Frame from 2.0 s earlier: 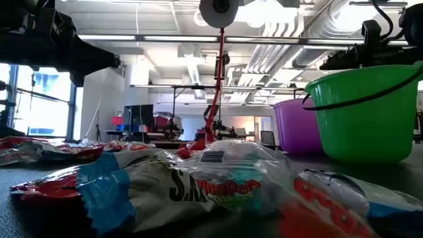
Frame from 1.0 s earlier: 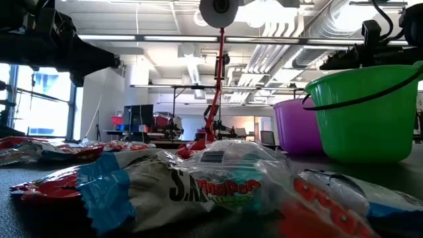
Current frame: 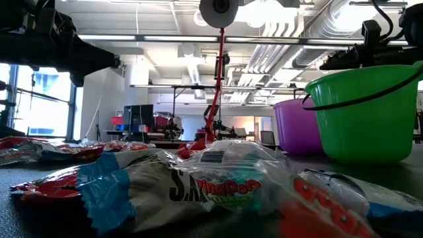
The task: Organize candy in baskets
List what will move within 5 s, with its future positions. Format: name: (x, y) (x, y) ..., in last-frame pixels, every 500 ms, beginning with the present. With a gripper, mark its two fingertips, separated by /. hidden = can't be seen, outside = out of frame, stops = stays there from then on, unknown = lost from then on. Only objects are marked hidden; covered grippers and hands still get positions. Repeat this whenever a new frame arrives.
left gripper: (120, 63)/(119, 59) (120, 63)/(119, 59) (120, 63)/(119, 59) (120, 63)/(119, 59) (120, 62)/(118, 58) (117, 56)/(115, 50) (114, 34)/(112, 26) (132, 2)/(130, 0) (156, 2)/(154, 0) (167, 0)/(165, 0) outside
right gripper: (319, 69)/(323, 65) (319, 69)/(323, 65) (319, 69)/(323, 65) (319, 69)/(323, 65) (319, 69)/(323, 65) (319, 69)/(323, 65) (319, 69)/(323, 65) (319, 69)/(323, 65) (319, 69)/(323, 64) (325, 57)/(327, 45) (323, 34)/(321, 22)

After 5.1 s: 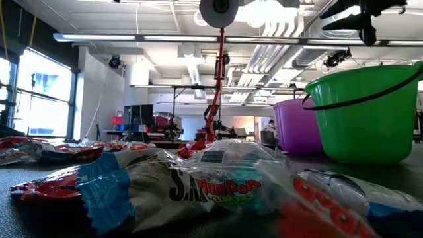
small red wrapped candy: (140, 147) (140, 147) (140, 147) (140, 147) (140, 147) (140, 147) (140, 147) (141, 147) (195, 84) (227, 36) (235, 15)
left gripper: outside (130, 23)/(135, 19) (124, 58)/(127, 55) (127, 89)/(131, 87) (131, 118)/(134, 117) (134, 140)/(138, 138) (137, 150)/(141, 148) (137, 150)/(141, 148) (191, 89)/(194, 85) (226, 42)/(227, 38) (234, 20)/(235, 15)
right gripper: (322, 29)/(320, 18) (315, 46)/(309, 39) (327, 50)/(321, 45) (338, 54)/(331, 50) (339, 55)/(332, 50) (335, 54)/(329, 48) (326, 51)/(320, 44) (321, 49)/(315, 42) (316, 47)/(310, 40) (293, 26)/(288, 18) (262, 10)/(259, 2)

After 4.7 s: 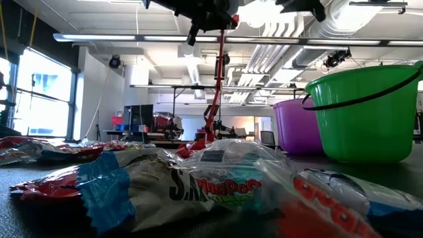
small red wrapped candy: (235, 21) (235, 12) (235, 7) (236, 6) (237, 5) hidden hidden hidden hidden hidden hidden
left gripper: (234, 27)/(235, 22) (234, 15)/(234, 11) (234, 10)/(234, 5) (235, 10)/(235, 3) (233, 11)/(232, 3) (223, 15)/(225, 6) (214, 18)/(217, 8) (181, 52)/(187, 46) (132, 107)/(141, 107) (139, 124)/(149, 122) (147, 142)/(158, 137)
right gripper: (280, 13)/(275, 3) (250, 8)/(248, 1) (235, 5)/(235, 0) (235, 5)/(235, 0) (246, 14)/(245, 9) (274, 36)/(269, 33) (301, 59)/(294, 56) (303, 62)/(295, 58) (287, 53)/(281, 44) (282, 49)/(277, 40) (278, 45)/(273, 36)

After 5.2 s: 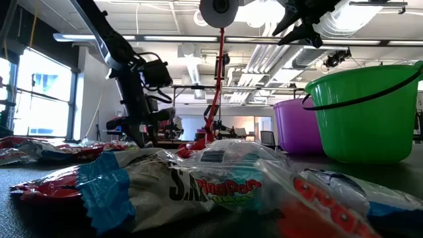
silver candy packet: (143, 147) (143, 147) (167, 122) (191, 56) (210, 4) hidden hidden hidden hidden (276, 35) (334, 38)
left gripper: (143, 148)/(155, 145) (143, 149)/(149, 147) (165, 124)/(171, 121) (189, 60)/(192, 56) (212, 7)/(213, 3) (228, 0)/(228, 0) outside outside outside (207, 4)/(204, 0) (190, 12)/(193, 5)
right gripper: (278, 45)/(272, 35) (278, 45)/(272, 35) (278, 45)/(272, 35) (257, 20)/(255, 16) (241, 0)/(241, 0) outside outside outside outside (269, 33)/(266, 29) (317, 45)/(313, 41)

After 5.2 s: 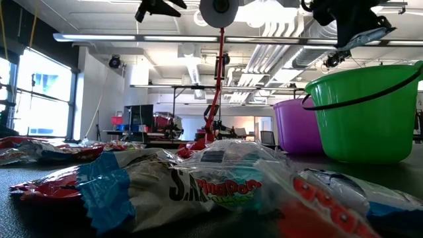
red candy packet: (118, 145) (118, 145) (118, 145) (118, 145) (118, 145) (119, 146) (120, 146) (122, 146) (124, 146) (127, 146) (132, 147)
left gripper: (181, 16)/(187, 8) (156, 46)/(163, 42) (128, 82)/(136, 80) (94, 128)/(105, 128) (99, 137)/(109, 136) (102, 141)/(110, 141) (104, 146)/(111, 145) (109, 147)/(115, 146) (116, 143)/(123, 142) (124, 139)/(130, 138) (126, 150)/(132, 149)
right gripper: (341, 50)/(336, 47) (323, 51)/(315, 44) (308, 53)/(298, 43) (305, 55)/(296, 46) (300, 53)/(292, 43) (298, 51)/(290, 41) (296, 50)/(288, 39) stops

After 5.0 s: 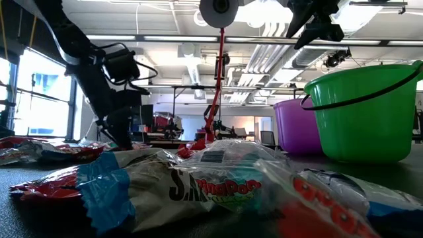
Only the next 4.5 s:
red candy packet: (132, 147) (134, 147) (135, 145) (146, 120) (172, 55) (190, 36) (205, 29) (208, 27) (213, 30) (238, 46)
left gripper: (126, 150)/(132, 149) (130, 151)/(137, 149) (133, 148)/(138, 146) (142, 121)/(146, 118) (167, 59)/(169, 55) (186, 41)/(188, 36) (202, 33)/(203, 28) (205, 30)/(206, 26) (202, 31)/(204, 26) (189, 33)/(193, 26)
right gripper: (295, 49)/(287, 38) (295, 49)/(287, 38) (295, 49)/(287, 38) (286, 47)/(278, 36) (248, 36)/(243, 23) (224, 29)/(221, 16) (212, 26)/(209, 14) (214, 26)/(211, 17) (219, 29)/(217, 24) (242, 43)/(240, 39)

